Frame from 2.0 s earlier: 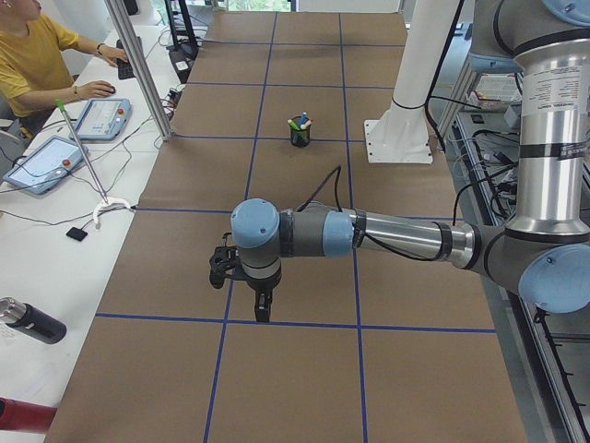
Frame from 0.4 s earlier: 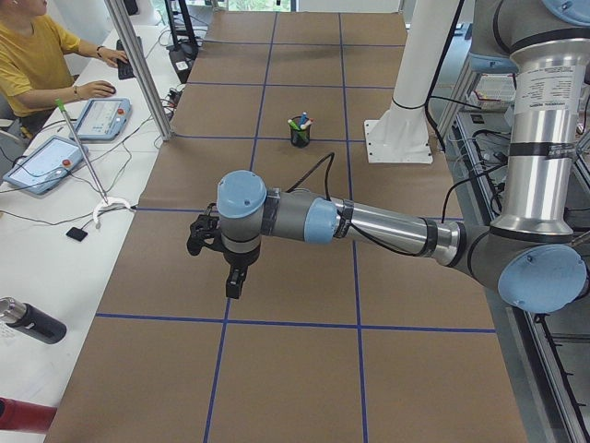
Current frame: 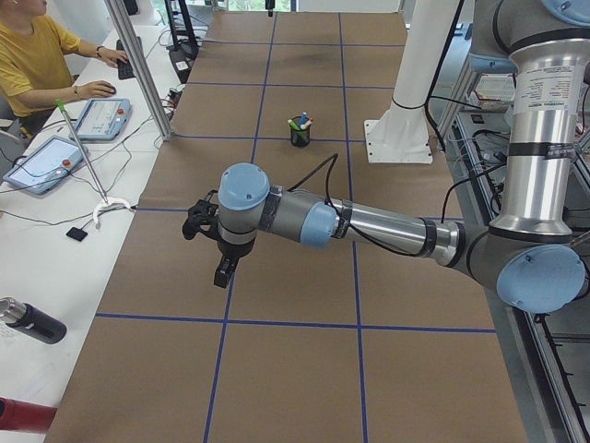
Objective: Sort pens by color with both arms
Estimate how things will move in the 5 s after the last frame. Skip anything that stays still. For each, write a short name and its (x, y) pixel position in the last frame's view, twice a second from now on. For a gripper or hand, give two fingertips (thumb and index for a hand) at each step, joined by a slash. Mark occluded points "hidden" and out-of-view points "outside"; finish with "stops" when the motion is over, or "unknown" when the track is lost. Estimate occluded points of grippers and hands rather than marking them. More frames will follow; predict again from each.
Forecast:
blue marker: (300, 126) (300, 126) (300, 126) (300, 126) (300, 126) (300, 126) (300, 126) (300, 126) (300, 126) (300, 121) (299, 112)
robot's left gripper: (225, 283)/(239, 252) (221, 265)/(237, 237) (220, 247)/(235, 221) stops
robot's right gripper: (270, 17)/(267, 10) (267, 37)/(266, 31) (279, 65)/(280, 59) (292, 91)/(291, 83) (294, 106)/(293, 98) (299, 112)/(298, 105) (301, 118)/(301, 112) (301, 119)/(301, 115) (302, 119)/(302, 116) (303, 117)/(303, 115) (303, 102)/(303, 100)

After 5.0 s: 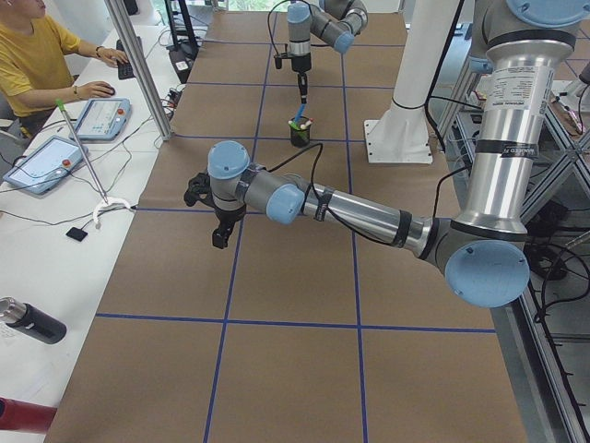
blue marker: (300, 113) (283, 108) (261, 106) (239, 105) (228, 112) hidden hidden hidden hidden (232, 132) (232, 132)
robot's left gripper: (224, 245)/(238, 219) (224, 244)/(238, 219) (224, 244)/(238, 218) (224, 244)/(239, 218) (225, 244)/(239, 218) (225, 244)/(239, 219) (224, 233)/(236, 207) (230, 189)/(238, 166) (263, 140)/(265, 121) (282, 115)/(282, 99) (298, 116)/(298, 106)
robot's right gripper: (303, 103)/(303, 101) (293, 86)/(293, 85) (266, 88)/(267, 86) (240, 102)/(241, 100) (237, 111)/(238, 108) (239, 114)/(241, 108) (237, 113)/(242, 103) (240, 107)/(244, 97) (245, 98)/(250, 89) (247, 92)/(251, 83) (247, 91)/(251, 82)

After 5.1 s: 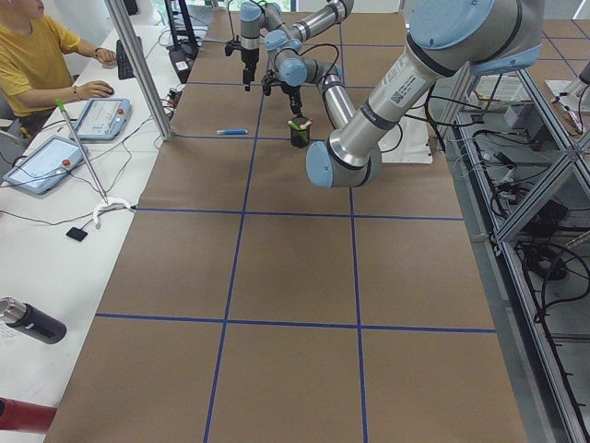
white marker with red cap: (302, 129) (302, 129) (302, 129) (302, 129) (301, 129) (303, 120) (305, 111) (286, 109) (261, 108) (233, 120) (218, 129)
hand on the right: (109, 65)/(115, 62) (108, 63)/(115, 60) (108, 62)/(115, 59) (74, 44)/(75, 38) (28, 21)/(22, 11) (39, 25)/(35, 13) (50, 28)/(48, 15) (53, 45)/(50, 40) (54, 68)/(48, 71) (56, 79)/(53, 85) (57, 82)/(57, 89)
robot's left gripper: (300, 118)/(301, 108) (307, 122)/(307, 112) (309, 125)/(309, 116) (311, 126)/(311, 119) (312, 125)/(312, 122) (313, 120)/(313, 117) (317, 105)/(318, 102) (309, 94)/(308, 91) (280, 100)/(280, 97) (248, 118)/(247, 115) (228, 128)/(228, 125)

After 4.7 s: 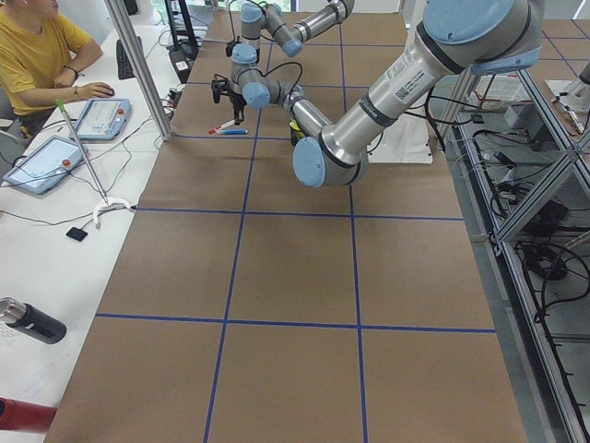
robot's left gripper: (239, 124)/(238, 121) (225, 130)/(225, 127) (230, 133)/(231, 130) (236, 131)/(236, 128) (236, 133)/(237, 127) (236, 131)/(239, 115) (239, 125)/(241, 108) (239, 139)/(245, 121) (237, 151)/(246, 133) stops
robot's right gripper: (248, 92)/(252, 82) (248, 92)/(252, 83) (248, 92)/(252, 83) (248, 92)/(252, 83) (248, 92)/(252, 83) (247, 92)/(251, 83) (249, 89)/(253, 81) (258, 88)/(265, 82) (276, 106)/(283, 98) (285, 115)/(291, 109) (287, 117)/(290, 113)

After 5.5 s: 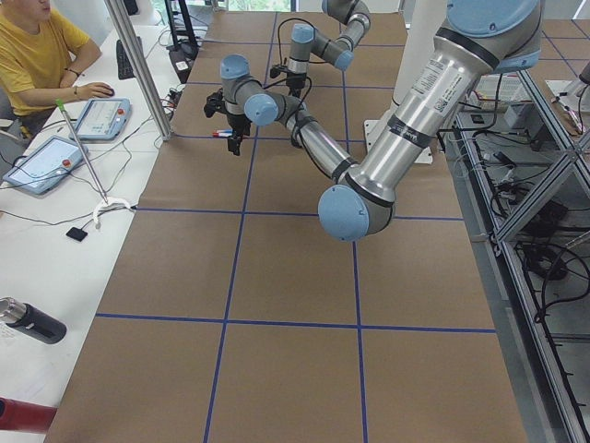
green highlighter: hidden hidden hidden hidden (265, 87) (254, 97) (240, 110) (226, 123) (222, 130) (224, 132) (227, 135)
robot's left gripper: (237, 155)/(247, 137) (237, 154)/(247, 136) (237, 154)/(247, 136) (237, 154)/(247, 136) (237, 154)/(247, 136) (237, 154)/(247, 136) (235, 160)/(247, 142) (232, 166)/(245, 148) stops
robot's right gripper: (289, 120)/(292, 117) (290, 120)/(292, 118) (290, 117)/(291, 116) (289, 97)/(290, 96) (271, 77)/(272, 76) (248, 83)/(250, 82) (230, 100)/(232, 99) (219, 111)/(222, 109) (219, 120)/(221, 118) (223, 126)/(226, 124) (222, 128)/(228, 122)

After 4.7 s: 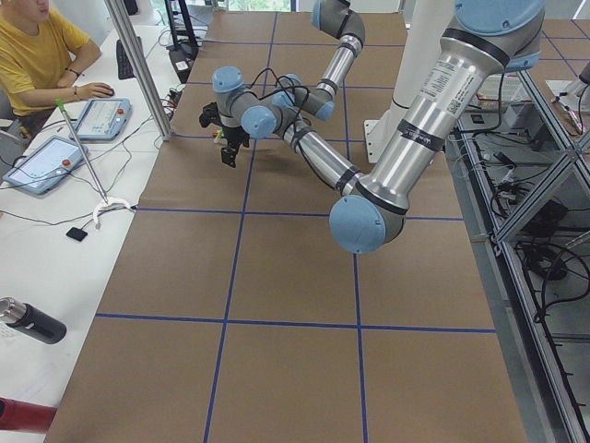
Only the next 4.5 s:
robot's left gripper: (233, 166)/(246, 148) (233, 166)/(246, 148) (233, 167)/(246, 148) (235, 162)/(245, 143) (245, 147)/(249, 127) (265, 127)/(267, 110) (275, 115)/(275, 101) (282, 120)/(281, 109) (284, 123)/(284, 116) (284, 124)/(284, 118)
robot's right gripper: (223, 126)/(226, 124) (222, 129)/(230, 120) (220, 130)/(230, 118) (218, 122)/(226, 111) (225, 103)/(231, 94) (234, 80)/(237, 72) (237, 72)/(239, 64) stops

